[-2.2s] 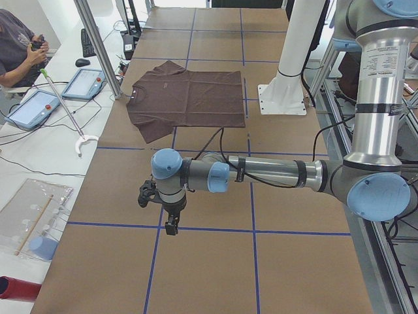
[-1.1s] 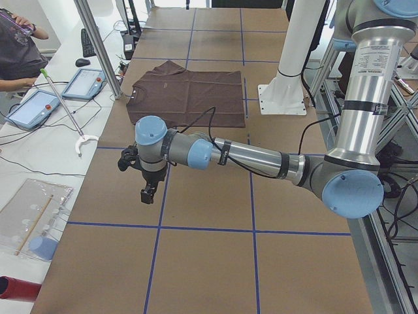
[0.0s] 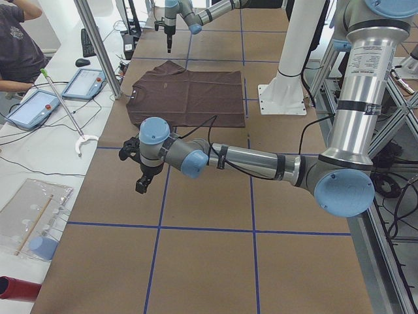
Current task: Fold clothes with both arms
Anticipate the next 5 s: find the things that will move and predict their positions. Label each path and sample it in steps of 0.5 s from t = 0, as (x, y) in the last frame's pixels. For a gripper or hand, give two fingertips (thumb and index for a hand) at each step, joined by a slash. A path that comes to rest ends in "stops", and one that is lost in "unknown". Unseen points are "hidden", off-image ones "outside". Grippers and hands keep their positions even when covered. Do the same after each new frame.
dark drinking bottle: hidden hidden hidden hidden (34, 48) (36, 51) (40, 50) (42, 44) (45, 37) hidden hidden
human hand on the left: (30, 83)/(35, 86) (30, 83)/(35, 86) (30, 82)/(35, 85) (29, 70)/(39, 73) (28, 57)/(42, 61) (29, 56)/(44, 59) (32, 59)/(45, 63) (35, 58)/(46, 62) (37, 57)/(47, 62) (35, 65)/(44, 69) (32, 77)/(38, 79)
human hand on the right: outside outside outside outside (39, 48)/(35, 52) (40, 46)/(35, 47) (42, 43)/(38, 42) (44, 40)/(45, 40) (46, 37)/(52, 39) (60, 33)/(66, 33) (79, 27)/(84, 25)
robot's left gripper: (144, 190)/(157, 173) (144, 191)/(157, 173) (144, 191)/(157, 173) (144, 190)/(156, 173) (144, 190)/(156, 173) (143, 190)/(156, 172) (143, 188)/(156, 171) (138, 181)/(151, 164) (139, 148)/(148, 133) (150, 138)/(153, 123) (150, 141)/(152, 128)
robot's right gripper: (168, 56)/(169, 50) (170, 62)/(170, 55) (171, 65)/(171, 58) (170, 64)/(170, 62) (167, 63)/(167, 63) (164, 71)/(164, 70) (166, 80)/(166, 80) (167, 83)/(167, 77) (170, 71)/(171, 65) (177, 60)/(179, 53) (179, 58)/(181, 52)

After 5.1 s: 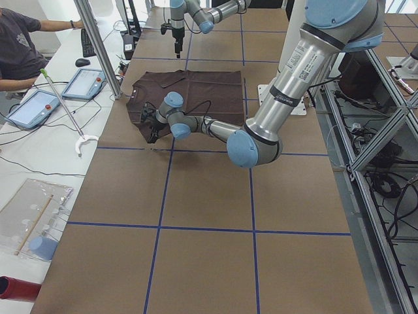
human hand on the left: (31, 79)/(37, 81) (31, 80)/(37, 82) (31, 80)/(37, 83) (31, 80)/(36, 84) (30, 80)/(34, 85) (28, 81)/(32, 85) (20, 82)/(25, 87) (6, 91)/(11, 96) stops
human hand on the right: (83, 26)/(88, 23) outside outside outside outside (35, 77)/(38, 80) (26, 81)/(32, 82) (17, 82)/(24, 81) stops
robot's left gripper: (149, 142)/(151, 129) (147, 146)/(149, 133) (148, 145)/(150, 133) (148, 145)/(149, 135) (148, 139)/(148, 138) (149, 124)/(149, 124) (155, 103)/(155, 103) (156, 102)/(156, 102) (156, 99)/(156, 99) (157, 100)/(157, 92) (171, 100)/(170, 87)
robot's right gripper: (179, 58)/(181, 52) (179, 59)/(181, 52) (179, 59)/(181, 52) (179, 59)/(181, 52) (179, 59)/(181, 52) (179, 59)/(181, 52) (179, 59)/(182, 52) (180, 61)/(183, 54) (180, 61)/(183, 54) (181, 61)/(183, 55) (196, 64)/(199, 58)

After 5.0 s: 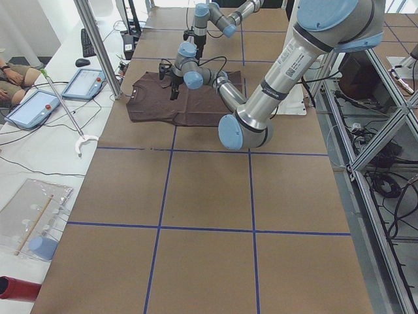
robot's left gripper: (170, 100)/(170, 88) (181, 94)/(181, 81) (182, 93)/(183, 79) (183, 93)/(183, 79) (183, 94)/(183, 81) (183, 95)/(183, 82) (183, 97)/(183, 84) (203, 109)/(202, 96) (241, 117)/(235, 105) (247, 127)/(240, 116) (247, 129)/(240, 119)
robot's right gripper: (194, 64)/(197, 57) (223, 70)/(225, 63) (236, 75)/(238, 67) (239, 75)/(241, 68) (240, 75)/(241, 71) (241, 73)/(241, 72) (241, 72)/(241, 72) (239, 70)/(239, 70) (237, 69)/(237, 69) stops

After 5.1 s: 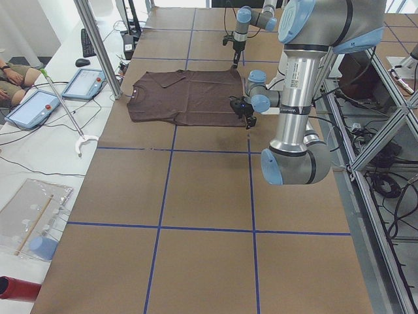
dark brown T-shirt: (187, 98) (188, 98) (188, 98) (190, 97) (196, 97) (205, 98) (206, 99) (196, 100) (187, 101) stops
human hand on the right: (15, 83)/(22, 82) outside outside outside outside outside outside outside (18, 73)/(25, 71) (21, 74)/(29, 72) (24, 75)/(32, 73)
robot's left gripper: (247, 129)/(240, 119) (246, 129)/(240, 121) (243, 126)/(243, 125) (244, 119)/(243, 119) (255, 110)/(255, 110) (269, 104)/(269, 104) (244, 96)/(244, 96) (204, 98)/(203, 98) (172, 109)/(172, 109) (163, 121)/(163, 120) (161, 123)/(161, 123)
robot's right gripper: (235, 68)/(235, 68) (235, 68)/(235, 67) (235, 67)/(235, 67) (236, 66)/(236, 66) (247, 60)/(247, 59) (256, 57)/(256, 57) (233, 52)/(233, 52) (202, 50)/(202, 50) (177, 57)/(177, 57) (165, 62)/(165, 62) (164, 63)/(164, 63)

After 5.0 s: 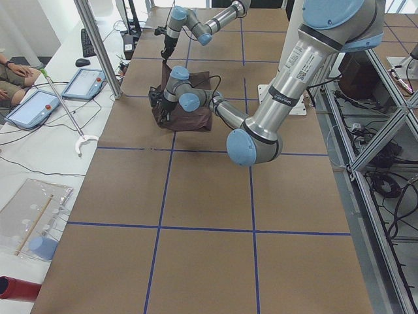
dark brown T-shirt: (184, 102) (184, 102) (184, 102) (184, 103) (184, 103) (184, 103) (186, 101) (198, 94) (210, 87) (217, 86) (223, 84)
human hand on the left: (4, 91)/(9, 97) (4, 91)/(9, 97) (4, 91)/(9, 97) (4, 91)/(9, 97) (5, 89)/(10, 94) (6, 86)/(11, 90) (7, 83)/(13, 87) (9, 85)/(16, 89) (11, 87)/(18, 91) (16, 86)/(22, 91) (21, 86)/(26, 90)
human hand on the right: (24, 75)/(32, 73) (24, 75)/(32, 73) (24, 75)/(32, 73) (24, 75)/(32, 73) (22, 73)/(31, 71) (21, 69)/(29, 69) (20, 67)/(28, 69) (22, 76)/(28, 78) (25, 86)/(29, 88) (26, 85)/(30, 88) (28, 84)/(30, 87)
robot's left gripper: (161, 123)/(161, 123) (160, 120)/(160, 120) (161, 123)/(159, 114) (165, 113)/(162, 100) (168, 109)/(164, 96) (168, 110)/(165, 98) (168, 111)/(165, 98) (168, 111)/(164, 98) (168, 109)/(164, 97) (172, 109)/(168, 97) (207, 110)/(201, 98)
robot's right gripper: (164, 63)/(164, 63) (163, 64)/(163, 64) (163, 65)/(167, 63) (188, 69)/(193, 64) (205, 73)/(209, 68) (206, 75)/(209, 70) (205, 74)/(206, 73) (210, 72)/(210, 72) (241, 63)/(241, 63) (265, 61)/(264, 60) (249, 59)/(249, 55)

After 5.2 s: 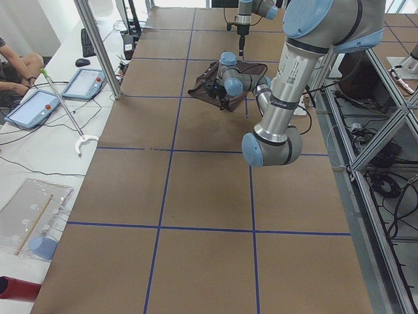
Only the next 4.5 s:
robot's left gripper: (225, 110)/(218, 99) (236, 109)/(229, 101) (234, 109)/(231, 105) (231, 107)/(231, 107) (215, 110)/(215, 110) (212, 111)/(209, 107) (229, 109)/(221, 100) (232, 110)/(223, 101) (229, 109)/(225, 105) (227, 108)/(227, 107)
robot's right gripper: (238, 55)/(239, 52) (231, 52)/(233, 50) stops

